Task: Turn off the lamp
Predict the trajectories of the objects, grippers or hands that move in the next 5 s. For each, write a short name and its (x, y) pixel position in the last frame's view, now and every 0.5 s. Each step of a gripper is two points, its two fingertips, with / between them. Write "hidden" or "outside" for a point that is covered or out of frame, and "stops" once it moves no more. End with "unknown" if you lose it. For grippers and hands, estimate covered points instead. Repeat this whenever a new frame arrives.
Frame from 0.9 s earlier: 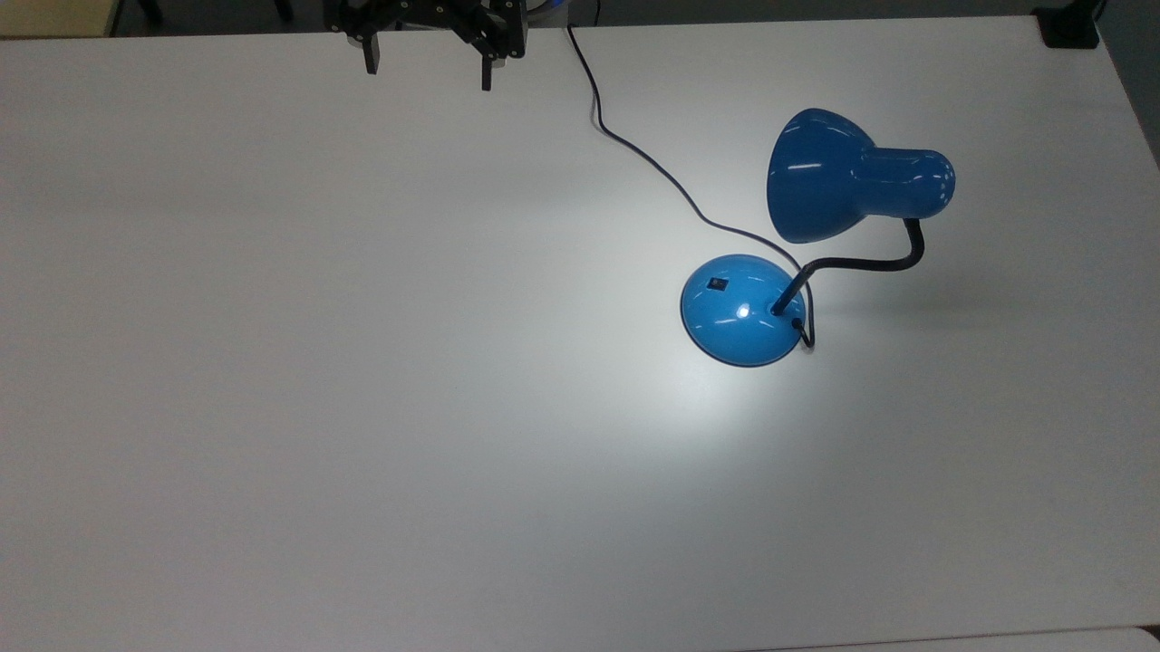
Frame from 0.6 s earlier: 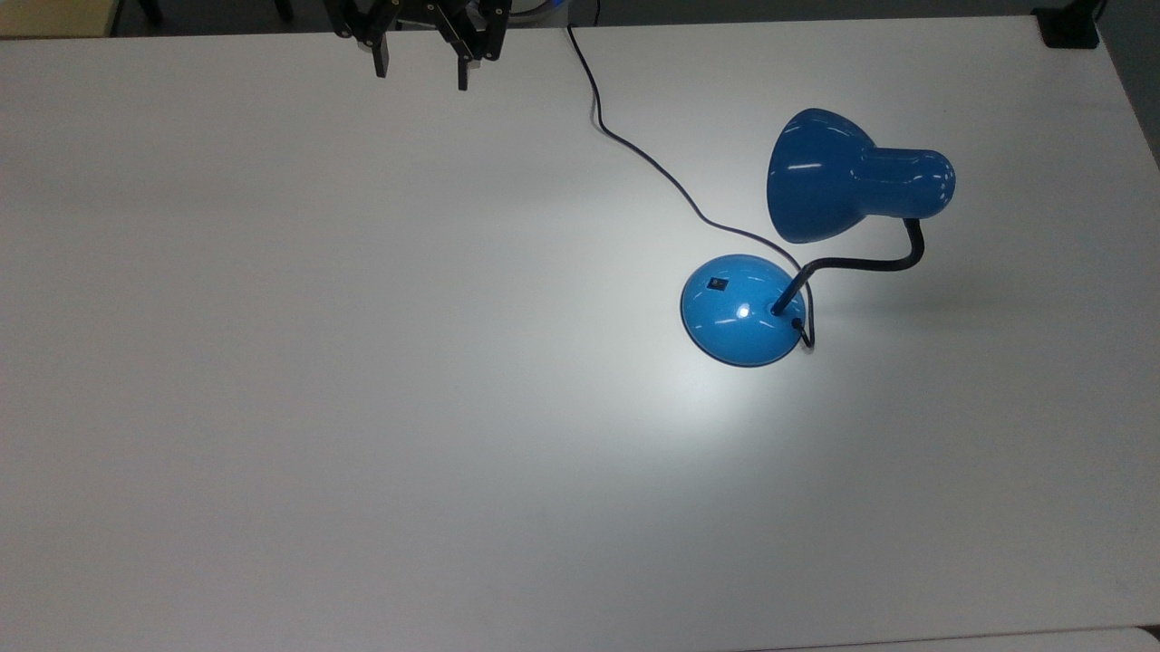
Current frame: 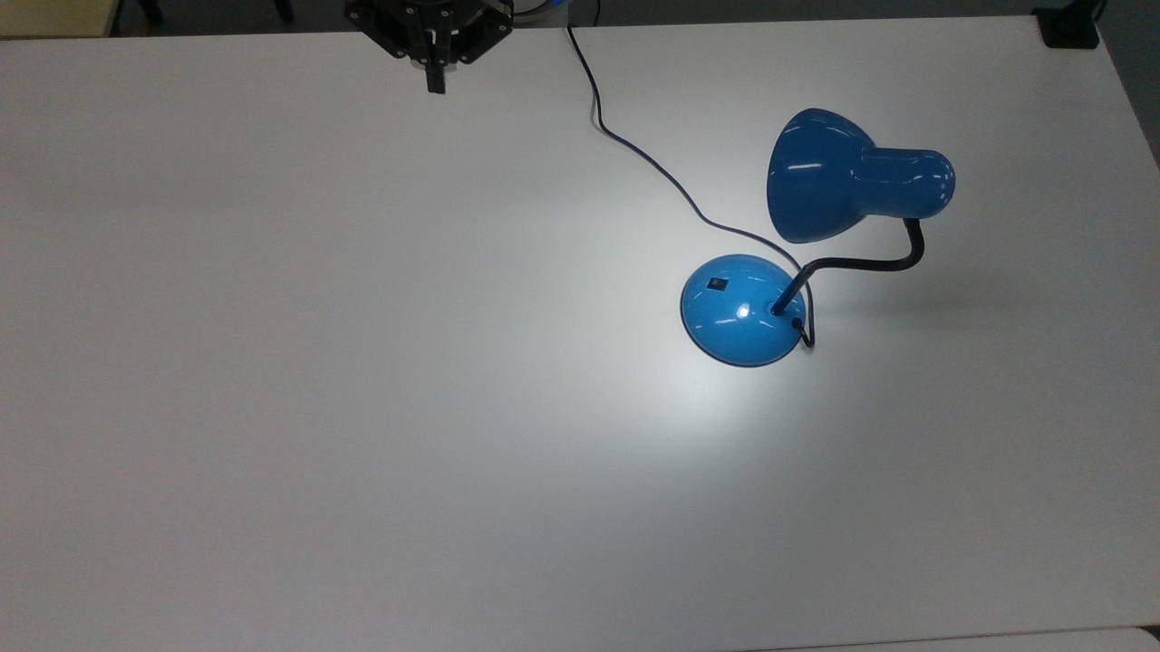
gripper: (438, 83)/(438, 84) (562, 159)/(563, 159) (639, 207)/(640, 207) (671, 256)/(671, 256) (704, 264)/(704, 264) (705, 270)/(706, 269) (704, 272)/(705, 272) (708, 280)/(708, 280) (708, 280)/(708, 280) (692, 276)/(693, 275) (609, 228)/(610, 228)

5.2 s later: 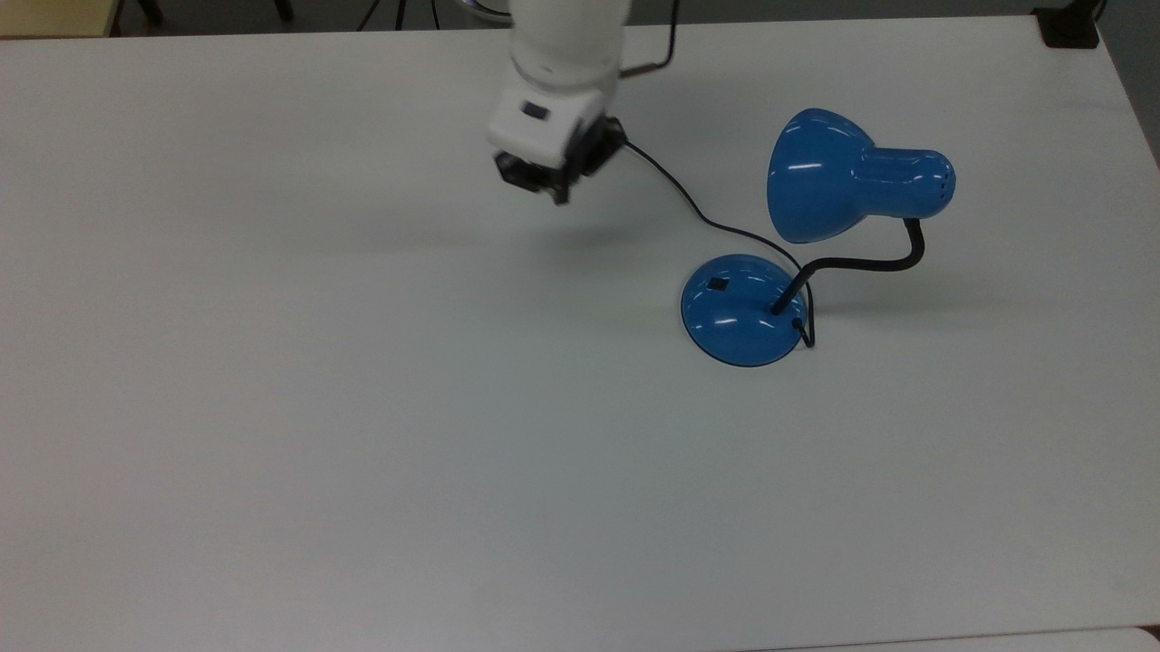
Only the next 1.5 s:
gripper: (559, 194)/(560, 194) (478, 85)/(479, 85) (429, 62)/(434, 63) (396, 57)/(458, 61)

